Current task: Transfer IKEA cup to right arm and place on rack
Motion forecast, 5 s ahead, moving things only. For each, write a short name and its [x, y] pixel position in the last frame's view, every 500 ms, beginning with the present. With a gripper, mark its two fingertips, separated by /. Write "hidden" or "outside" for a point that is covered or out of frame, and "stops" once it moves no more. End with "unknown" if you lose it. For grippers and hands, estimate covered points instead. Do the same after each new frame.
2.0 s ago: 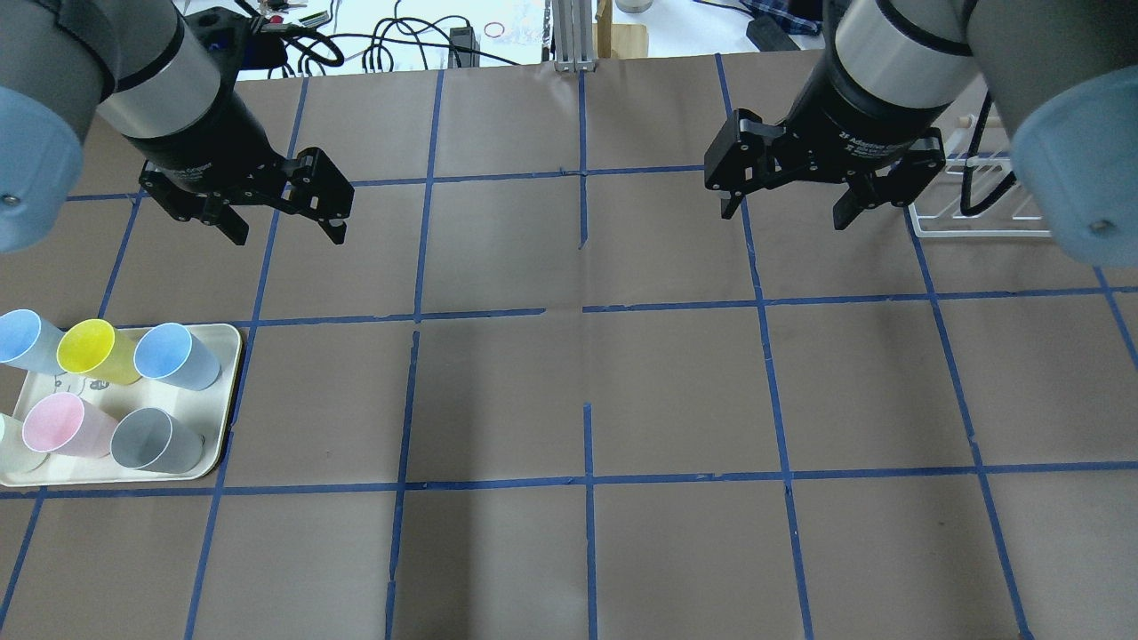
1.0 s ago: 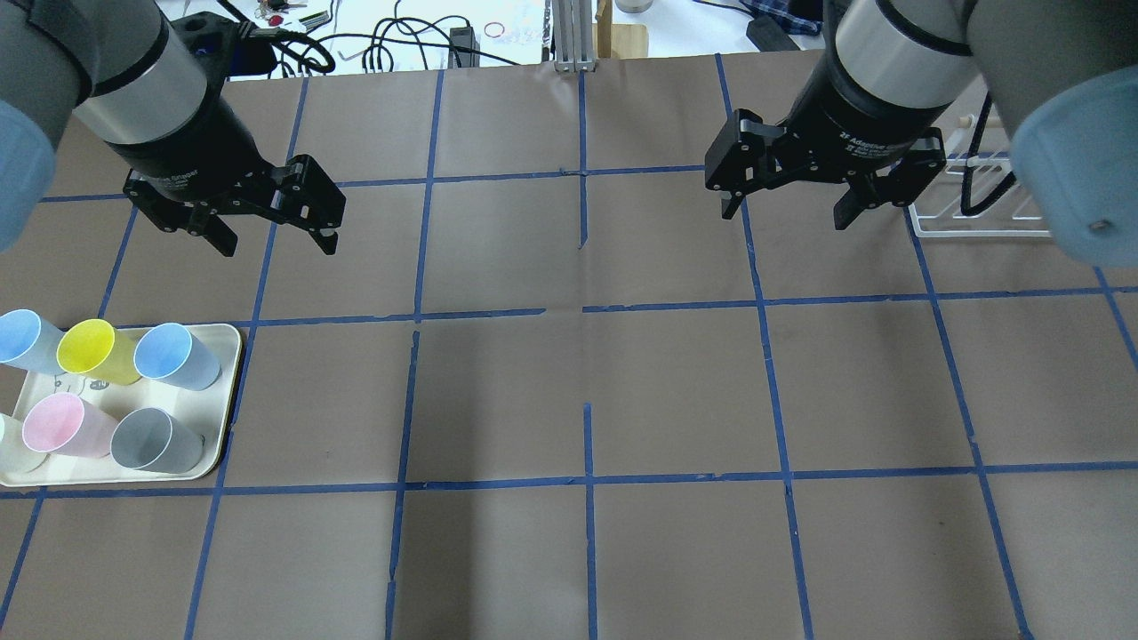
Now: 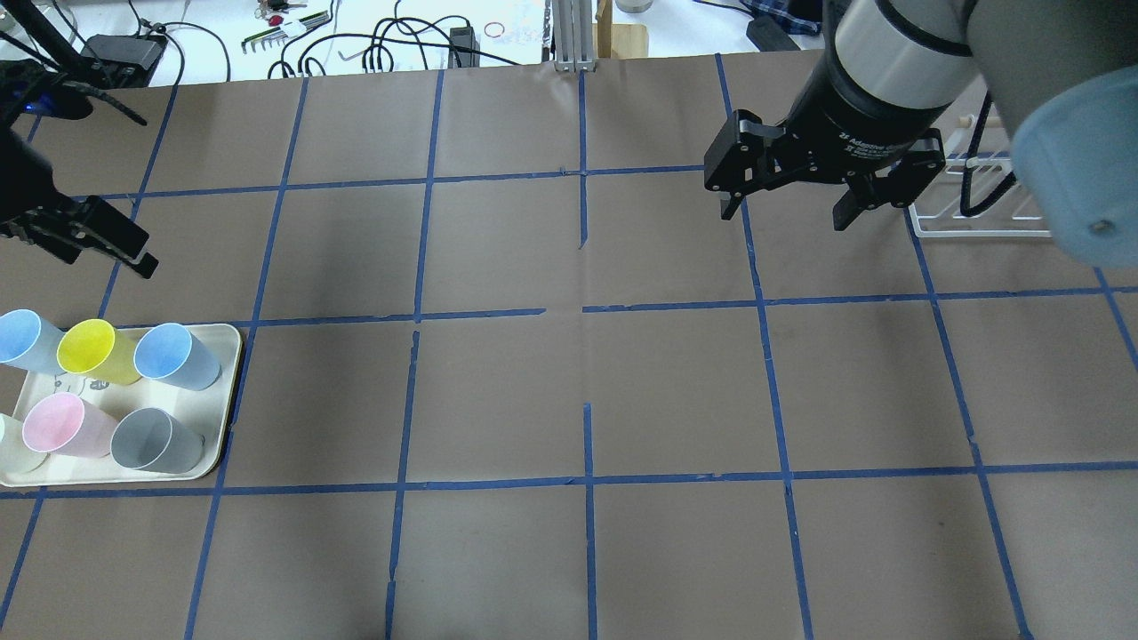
light blue plastic cup: [176, 356] [176, 356] [176, 356] [176, 356] [176, 356] [178, 356] [181, 353] [186, 329] [208, 285] [321, 231] [456, 179]
robot's left gripper: [79, 256]/[150, 270] [93, 287]/[136, 307] [102, 306]/[138, 324] [125, 312]/[158, 330] [139, 317]/[169, 335] [147, 325]/[177, 343] [166, 335]/[172, 338] [166, 322]/[167, 322] [178, 279]/[179, 279] [294, 239]/[295, 238] [436, 201]/[437, 199]
robot's right gripper: [730, 211]/[833, 221] [730, 210]/[833, 221] [731, 211]/[833, 222] [731, 212]/[833, 223] [731, 212]/[833, 223] [732, 212]/[835, 223] [742, 210]/[845, 220] [822, 188]/[922, 196] [892, 169]/[984, 195] [942, 156]/[1011, 207] [912, 149]/[958, 221]

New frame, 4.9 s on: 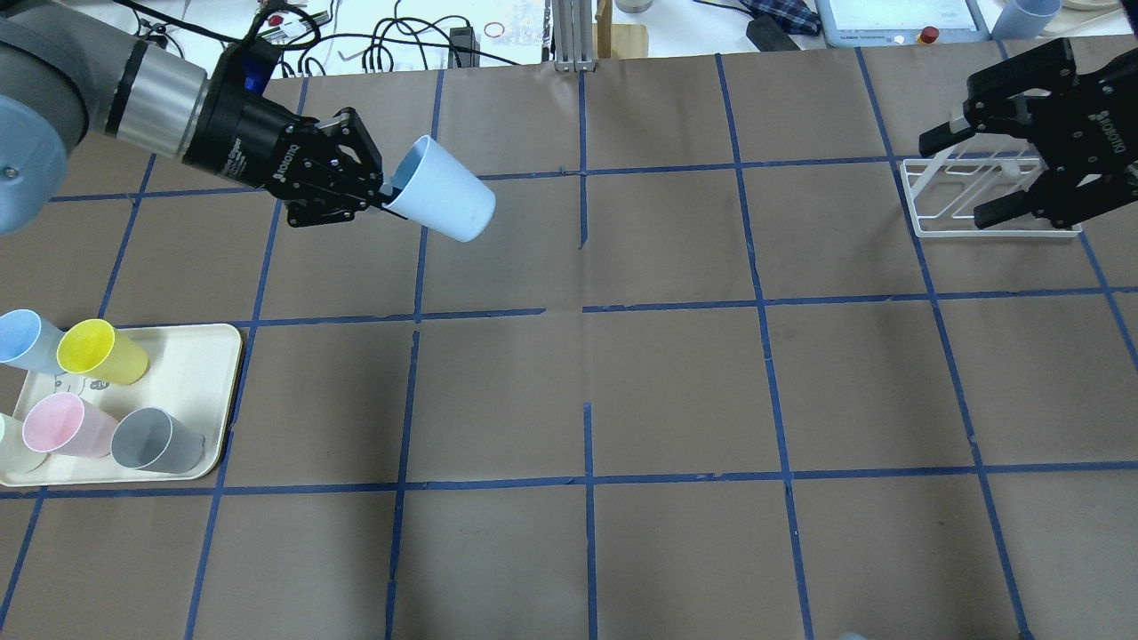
light blue plastic cup: [439, 188] [518, 146] [584, 120] [628, 122] [640, 130] [646, 135] [651, 138] stops
robot's left gripper: [414, 209]/[415, 207] [493, 180]/[494, 178] [571, 162]/[571, 159] [621, 164]/[620, 161] [631, 176]/[630, 173] [636, 179]/[636, 176] [643, 184]/[642, 181] [643, 184]/[643, 182] [644, 184]/[643, 181] [644, 184]/[643, 181] [646, 197]/[643, 166]
robot's right gripper: [921, 150]/[972, 217] [889, 122]/[919, 213] [879, 75]/[889, 183] outside/[862, 125] [830, 13]/[821, 137] [750, 69]/[753, 183] [702, 69]/[705, 183] [683, 77]/[689, 191] [674, 85]/[682, 195] [666, 99]/[673, 185] [666, 99]/[672, 178]

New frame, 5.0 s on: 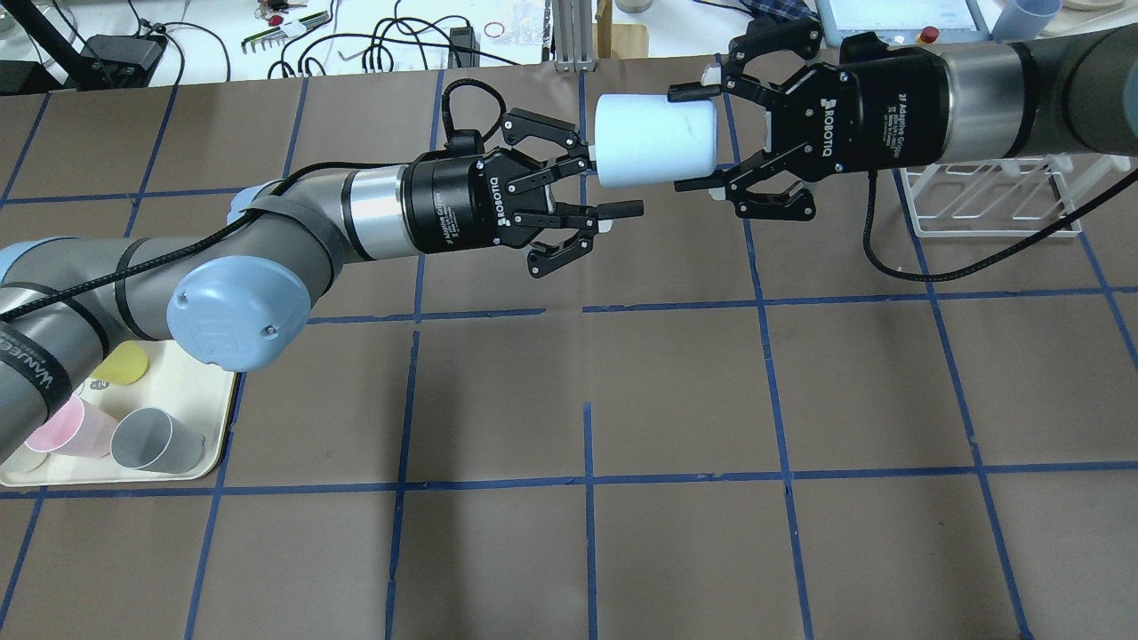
light blue plastic cup: [654, 140] [669, 140] [714, 189] [820, 215] [945, 183] [1011, 164] [1001, 179] [992, 192] stops
robot's left gripper: [645, 199]/[642, 164] [616, 218]/[604, 119] [549, 226]/[552, 131] [469, 217]/[497, 143] [374, 213]/[431, 167] [236, 226]/[323, 211] [229, 274]/[319, 270] [243, 282]/[333, 281] [237, 270]/[329, 270] [236, 264]/[328, 263] [236, 261]/[328, 260]
robot's right gripper: [666, 98]/[672, 178] [675, 91]/[686, 169] [710, 150]/[741, 206] [800, 195]/[848, 220] [931, 171]/[989, 180] [1016, 140]/[1076, 138] [1024, 152]/[1079, 150] [1007, 163]/[1064, 162] [998, 162]/[1071, 159] [968, 146]/[1043, 142] [874, 138]/[956, 129]

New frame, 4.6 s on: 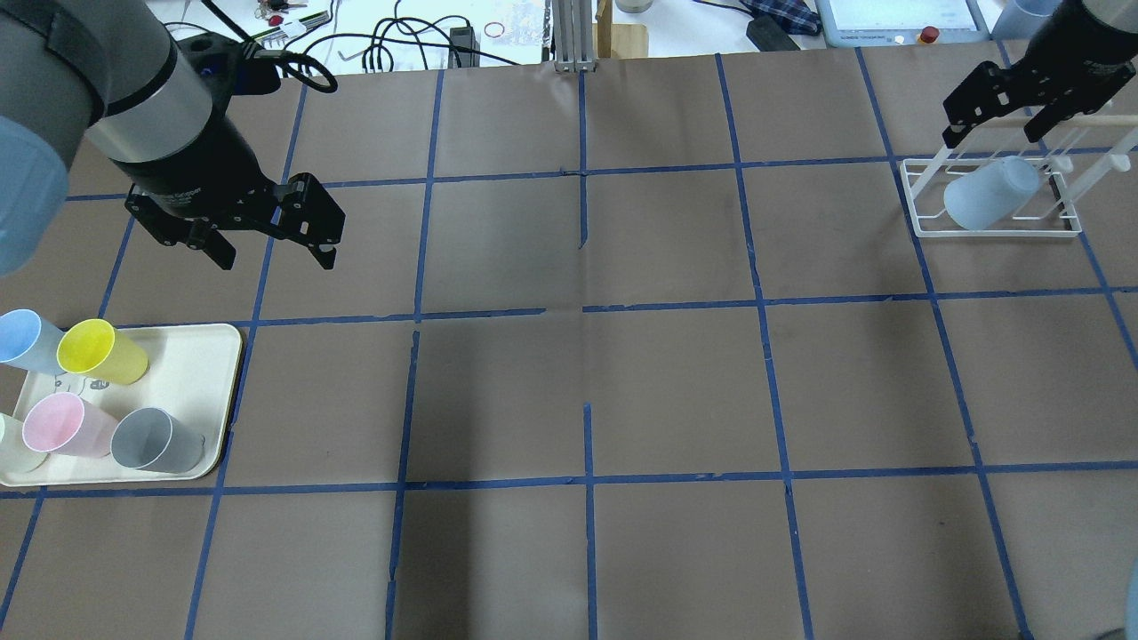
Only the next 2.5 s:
robot's right gripper: [951, 143]/[1027, 138] [850, 137]/[934, 127] [783, 152]/[876, 138] [794, 164]/[894, 146] [787, 188]/[885, 172] [781, 159]/[879, 145]

